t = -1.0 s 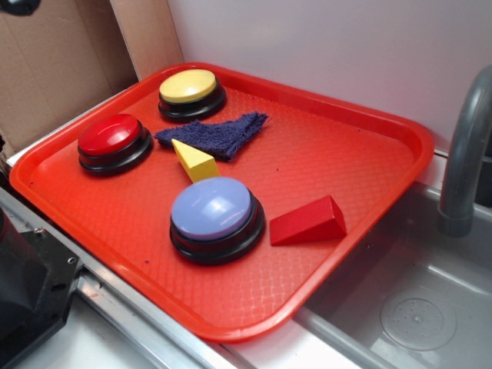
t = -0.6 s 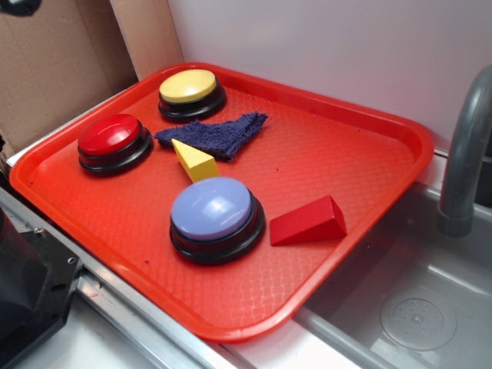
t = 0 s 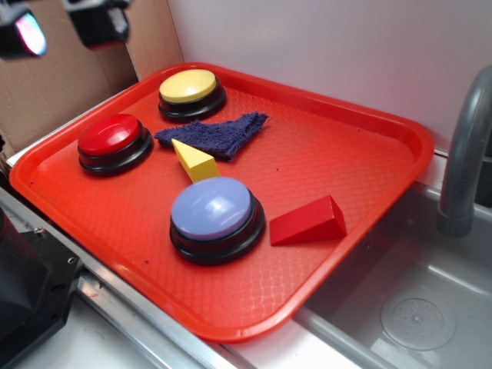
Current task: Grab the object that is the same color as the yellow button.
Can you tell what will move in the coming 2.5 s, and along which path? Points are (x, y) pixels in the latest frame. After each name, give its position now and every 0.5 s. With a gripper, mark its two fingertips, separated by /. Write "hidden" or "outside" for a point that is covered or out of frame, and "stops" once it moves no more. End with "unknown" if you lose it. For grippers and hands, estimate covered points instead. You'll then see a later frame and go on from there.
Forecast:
yellow wedge block: (196, 162) (196, 162) (196, 162) (196, 162) (189, 162) (171, 133)
robot's right gripper: (41, 59)/(108, 46) (111, 119)/(174, 102) (155, 154)/(214, 141) (168, 176)/(224, 163) (177, 182)/(212, 173) (160, 147)/(197, 143)

